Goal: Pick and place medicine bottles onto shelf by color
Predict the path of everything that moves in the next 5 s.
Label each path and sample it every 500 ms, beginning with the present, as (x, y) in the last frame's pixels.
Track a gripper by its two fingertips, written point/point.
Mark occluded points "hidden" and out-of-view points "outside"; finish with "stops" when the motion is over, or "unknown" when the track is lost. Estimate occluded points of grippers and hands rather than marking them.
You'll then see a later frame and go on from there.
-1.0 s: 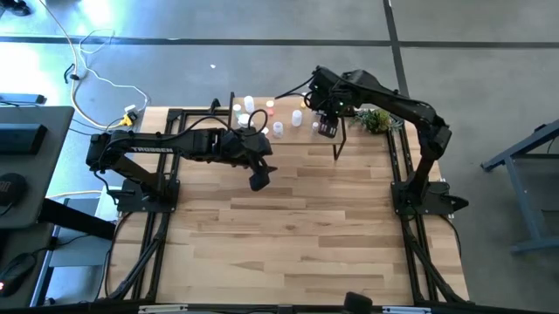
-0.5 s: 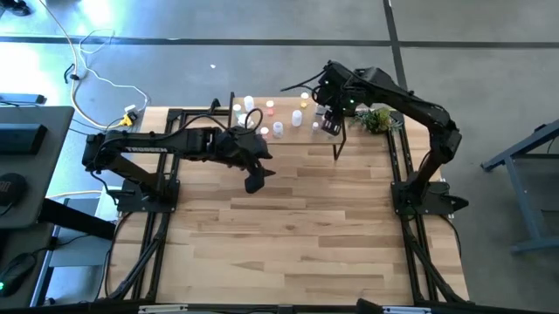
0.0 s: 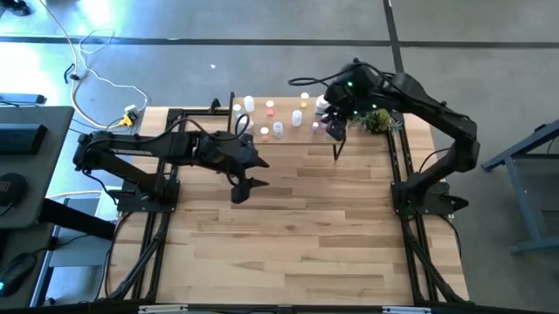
robot's left gripper: (269, 166)/(269, 182) (254, 179)/(249, 196) (224, 186)/(218, 201) (218, 190)/(211, 204) (223, 190)/(218, 204) stops
robot's right gripper: (322, 121)/(325, 114) (303, 130)/(306, 122) (297, 144)/(300, 137) (293, 149)/(296, 142) (328, 133)/(330, 124) (343, 149)/(345, 141) (341, 170)/(343, 163) (350, 171)/(352, 165) stops

